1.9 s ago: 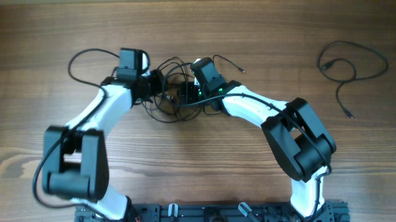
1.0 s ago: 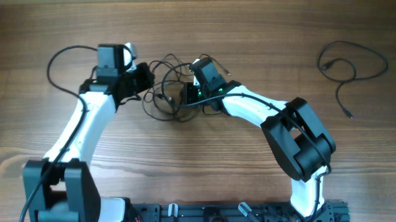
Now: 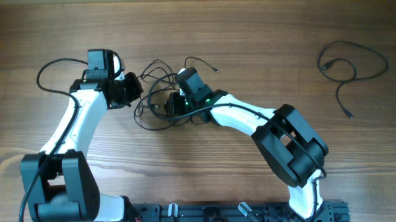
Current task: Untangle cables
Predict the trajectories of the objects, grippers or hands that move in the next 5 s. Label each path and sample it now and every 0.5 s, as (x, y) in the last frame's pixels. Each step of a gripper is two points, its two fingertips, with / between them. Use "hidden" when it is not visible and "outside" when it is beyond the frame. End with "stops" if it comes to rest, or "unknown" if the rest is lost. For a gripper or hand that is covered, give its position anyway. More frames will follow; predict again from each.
black cable with silver USB plug: (157, 96) (156, 96) (155, 96) (147, 91) (129, 84) (105, 87) (112, 102) (124, 99) (136, 96) (141, 95) (142, 94)
thin black cable with small plugs: (176, 91) (176, 93) (176, 93) (184, 90) (205, 89) (248, 96) (270, 107) (265, 106) (261, 105) (265, 111) (266, 114)
robot's left gripper: (140, 91)/(140, 91) (140, 91)/(140, 91) (140, 91)/(140, 91) (119, 77)/(119, 76) (97, 64)/(97, 64) (64, 76)/(64, 76) (33, 98)/(33, 98) (65, 94)/(65, 94) (117, 82)/(117, 82) (138, 89)/(139, 89) (139, 90)/(139, 90)
robot's right gripper: (167, 104)/(176, 104) (165, 110)/(169, 109) (165, 114)/(166, 114) (211, 69)/(211, 69) (270, 67)/(270, 67) (326, 67)/(326, 68) (363, 77)/(363, 77) (343, 73)/(343, 73) (284, 71)/(284, 71) (250, 80)/(251, 80) (242, 87)/(246, 89)

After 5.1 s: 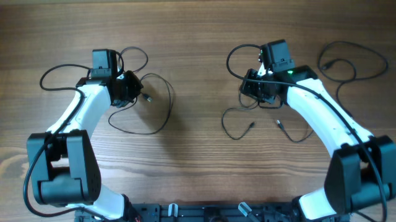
thin black cable with small plugs: (266, 114) (264, 117) (258, 120) (256, 118) (260, 119) stops
robot's left gripper: (139, 89)/(139, 89) (137, 90)/(141, 86) (129, 96)/(149, 79) stops
robot's right gripper: (240, 88)/(248, 92) (232, 97)/(250, 107) (207, 107)/(226, 115) (197, 107)/(217, 112) (226, 106)/(249, 111) (226, 103)/(248, 108) (239, 111)/(254, 118) (247, 115)/(248, 115) (243, 114)/(254, 120) (249, 114)/(254, 117) (250, 115)/(252, 116)

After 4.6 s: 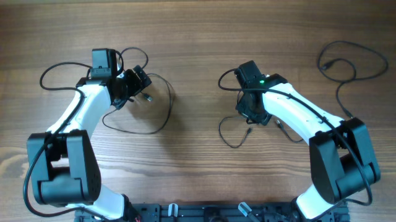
thin black cable with small plugs: (261, 118) (261, 119) (261, 120) (261, 119) (261, 117) (260, 113) (259, 109) (265, 103) (282, 95) (298, 87) (299, 89)
robot's right gripper: (249, 114)/(253, 117) (250, 115)/(253, 117) (247, 114)/(253, 118) (249, 114)/(250, 115) (247, 114)/(249, 114) (247, 114)/(252, 116) (248, 115)/(248, 115) (236, 58)/(237, 58) (335, 34)/(335, 34) (331, 56)/(331, 56) (281, 60)/(304, 71)

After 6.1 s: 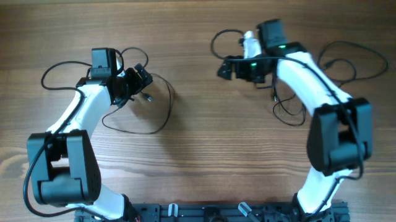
black cable with silver USB plug: (140, 94) (140, 94) (145, 89) (157, 91) (156, 89) (156, 89) (153, 90) (150, 91) (155, 91) (163, 92) (163, 93)
robot's left gripper: (131, 94)/(151, 77) (132, 90)/(151, 74) (152, 83)/(152, 82) (160, 100)/(184, 90) (137, 63)/(166, 53) (133, 45)/(163, 37) (124, 56)/(151, 49) (93, 86)/(94, 86) (141, 93)/(142, 92) (156, 96)/(161, 95) (97, 82)/(120, 64)
robot's right gripper: (217, 74)/(240, 77) (197, 88)/(220, 89) (194, 85)/(218, 86) (196, 86)/(220, 86) (196, 86)/(220, 86) (196, 86)/(220, 87) (196, 86)/(220, 87) (196, 86)/(220, 87) (196, 86)/(220, 87) (196, 86)/(220, 87) (187, 81)/(210, 82)

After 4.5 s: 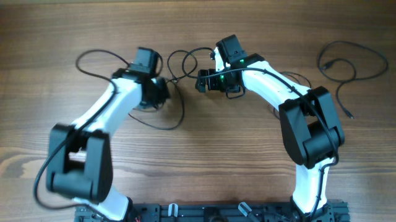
black cable with silver USB plug: (163, 92) (163, 93) (163, 94) (163, 94) (163, 94) (164, 93) (168, 91) (169, 90) (172, 91) (196, 60) (283, 45)
robot's left gripper: (156, 96)/(161, 95) (97, 82)/(120, 64) (76, 90)/(98, 68) stops
robot's right gripper: (196, 86)/(220, 87) (187, 81)/(210, 82) (157, 86)/(182, 89) (153, 85)/(180, 85) (150, 86)/(178, 83) (162, 94)/(178, 87) (169, 88)/(183, 82) (169, 90)/(184, 84) (179, 93)/(179, 93) (210, 20)/(210, 19) (321, 4)/(322, 4)

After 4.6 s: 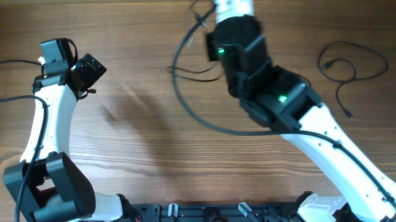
black cable with silver USB plug: (202, 52) (303, 43) (300, 56) (297, 65) stops
robot's left gripper: (76, 90)/(98, 68) (76, 90)/(98, 68) (76, 90)/(98, 68) (76, 90)/(98, 68) (76, 90)/(98, 68) (76, 90)/(98, 68) (76, 90)/(98, 68) (73, 88)/(95, 65) (57, 78)/(80, 52) (69, 84)/(97, 64) (94, 101)/(121, 86)
robot's right gripper: (236, 9)/(236, 9) (322, 15)/(325, 15) (284, 38)/(314, 45) (257, 43)/(282, 51) (230, 71)/(254, 76) (224, 75)/(248, 82) (224, 69)/(247, 78) (223, 63)/(245, 75) stops

